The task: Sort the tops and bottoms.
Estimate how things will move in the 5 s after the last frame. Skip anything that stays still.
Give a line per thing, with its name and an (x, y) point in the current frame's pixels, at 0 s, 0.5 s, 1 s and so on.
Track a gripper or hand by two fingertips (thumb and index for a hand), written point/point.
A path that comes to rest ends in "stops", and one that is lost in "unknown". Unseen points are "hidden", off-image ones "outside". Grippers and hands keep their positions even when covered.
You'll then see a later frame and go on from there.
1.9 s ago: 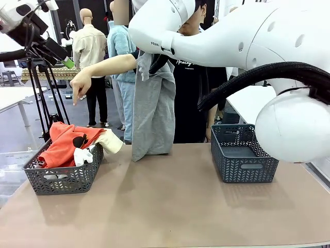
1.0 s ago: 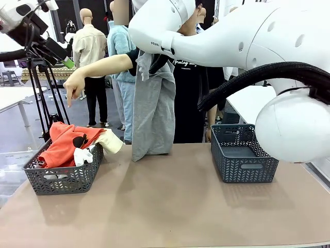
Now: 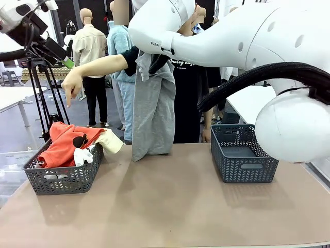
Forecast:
grey sweat garment: (153, 102) (139, 98) (131, 98) (131, 94) (96, 72) (85, 82) (83, 101) (80, 120) (79, 129) (79, 134) (79, 140)
hand on the left: (72, 98)/(69, 107) (73, 96)/(69, 105) (75, 91)/(71, 99) (77, 91)/(73, 97) (113, 109)/(110, 115) (128, 118)/(126, 125) (136, 124)/(133, 130) (143, 130)/(141, 136) (145, 132)/(142, 138) stops
robot's left gripper: (71, 66)/(56, 63) (57, 58)/(41, 55) (42, 55)/(25, 52) stops
robot's right gripper: (154, 39)/(153, 40) (132, 27)/(131, 28) (129, 26)/(127, 27) (128, 26)/(126, 26) outside (77, 11)/(76, 11) outside (79, 62)/(78, 61) (75, 73)/(74, 73) (69, 108)/(68, 108) (69, 104)/(67, 104)

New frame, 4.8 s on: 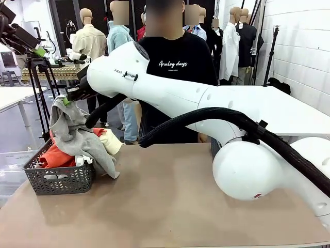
grey sweat garment: (79, 138) (79, 143) (79, 148) (78, 153) (78, 154) (78, 153) (78, 151) stops
robot's right gripper: (69, 102)/(68, 102) (72, 129)/(71, 129) (73, 145)/(72, 146) (72, 162)/(71, 162) (72, 167)/(71, 168) (71, 159)/(68, 162) (73, 147)/(62, 155) (73, 139)/(59, 149) (71, 134)/(55, 143) (68, 130)/(51, 139) (68, 130)/(52, 139)

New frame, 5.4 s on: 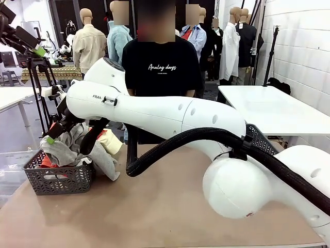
robot's right gripper: (68, 130)/(52, 139) (68, 130)/(52, 139) (68, 130)/(52, 139) (68, 130)/(52, 139) (68, 129)/(52, 138) (93, 93)/(75, 98) (116, 70)/(94, 74) (126, 56)/(102, 56) (136, 45)/(110, 42) (141, 38)/(114, 34) (145, 22)/(116, 18)

